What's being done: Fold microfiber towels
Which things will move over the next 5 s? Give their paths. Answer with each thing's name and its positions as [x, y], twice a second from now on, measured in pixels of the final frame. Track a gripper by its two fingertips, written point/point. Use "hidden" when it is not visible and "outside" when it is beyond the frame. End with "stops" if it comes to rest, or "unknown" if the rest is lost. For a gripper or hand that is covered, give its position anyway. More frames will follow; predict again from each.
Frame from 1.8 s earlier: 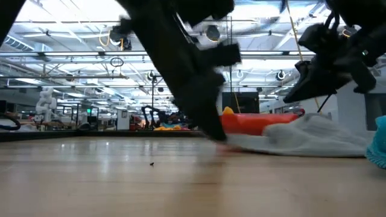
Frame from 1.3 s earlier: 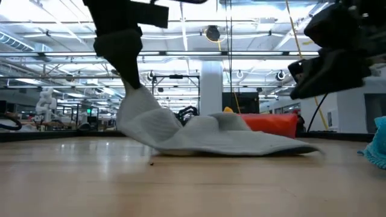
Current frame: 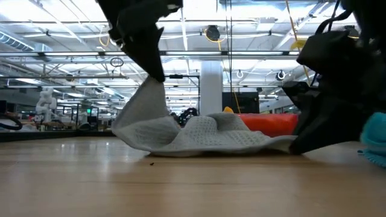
gray waffle-weave towel: [193, 131] [212, 134] [215, 135] [217, 135] [218, 136] [218, 136] [218, 136] [218, 136] [219, 136] [220, 137] [222, 137]
robot's left gripper: [160, 80]/[162, 81] [145, 96]/[144, 104] [196, 106]/[202, 108] [167, 139]/[163, 137] [136, 115]/[115, 119] [133, 120]/[112, 135] [133, 116]/[117, 128] [119, 134]/[95, 157] [118, 144]/[114, 149] [127, 115]/[125, 117] [138, 146]/[127, 161]
robot's right gripper: [289, 153]/[289, 152] [302, 110]/[301, 109] [293, 78]/[292, 78] [296, 81]/[295, 81] [303, 89]/[303, 89] [303, 89]/[303, 89] [305, 89]/[304, 89] [304, 89]/[304, 89] [304, 89]/[303, 89] [289, 83]/[289, 83] [289, 82]/[288, 82]

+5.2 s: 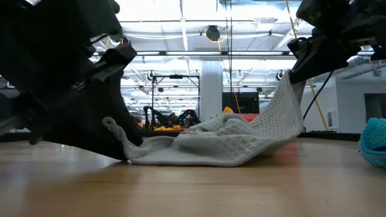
gray waffle-weave towel: [222, 137] [223, 137] [226, 137] [224, 130] [199, 101] [175, 72] [157, 54] [148, 52] [151, 48] [193, 52] [244, 55]
robot's left gripper: [137, 144]/[126, 157] [131, 141]/[118, 156] [138, 142]/[126, 156] [144, 128]/[143, 129] outside outside outside outside outside outside outside
robot's right gripper: [288, 82]/[288, 82] [289, 82]/[288, 82] [287, 80]/[287, 80] [284, 76]/[284, 76] outside outside outside outside outside outside outside

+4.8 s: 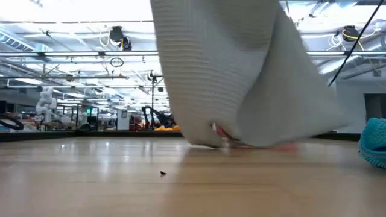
gray waffle-weave towel: [238, 66] [251, 38] [257, 23] [249, 28] [242, 33] [245, 23] [247, 12] [285, 23] [305, 33] [297, 39] [290, 46]
robot's left gripper: outside outside outside outside outside outside outside outside [184, 3]/outside [227, 20]/[240, 16] [237, 73]/[259, 75]

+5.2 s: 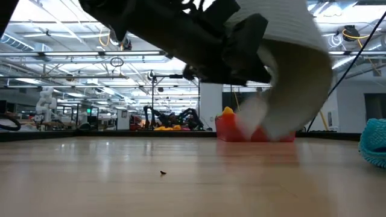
gray waffle-weave towel: [286, 48] [262, 43] [250, 48] [254, 58] [254, 59] [251, 59] [241, 58] [199, 56] [143, 58] [135, 78] [133, 81]
robot's left gripper: [247, 81]/[269, 77] [254, 76]/[272, 68] outside [184, 19]/[198, 13] [208, 47]/[225, 36] [219, 35]/[222, 34] [198, 4]/[198, 3] outside outside outside outside
robot's right gripper: outside outside outside outside outside outside outside outside outside outside [212, 2]/[212, 2]

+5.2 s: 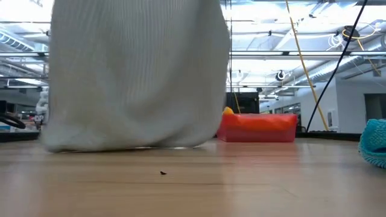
gray waffle-weave towel: [136, 72] [127, 24] [145, 108] [150, 120] [163, 127] [166, 128] [166, 128] [148, 129] [140, 131] [138, 133] [138, 134]
robot's left gripper: outside outside [84, 32]/[84, 32] [88, 64]/[88, 64] [88, 69]/[93, 71] [100, 74]/[100, 70] [69, 132]/[67, 138] [58, 140]/[58, 141] [55, 81]/[48, 71] [15, 110]/[4, 102] outside
robot's right gripper: outside outside [201, 19]/[201, 20] [198, 73]/[198, 73] [199, 74]/[199, 74] [201, 77]/[201, 76] [201, 76]/[201, 76] [201, 78]/[201, 78] stops

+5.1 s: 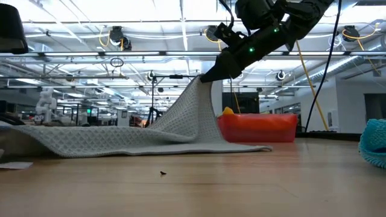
gray waffle-weave towel: [138, 134] [138, 134] [138, 134] [138, 134] [138, 135] [138, 136] [138, 136] [140, 134] [124, 134] stops
robot's left gripper: outside outside outside outside outside/[1, 93] outside outside [3, 117]/[4, 125] outside outside outside
robot's right gripper: [201, 81]/[201, 81] [202, 83]/[202, 83] [202, 82]/[202, 82] [201, 82]/[202, 82] [202, 84]/[202, 84] [204, 86]/[204, 86] [204, 87]/[204, 87] [205, 88]/[205, 88] [209, 94]/[209, 94] [208, 94]/[208, 94] [205, 90]/[205, 90]

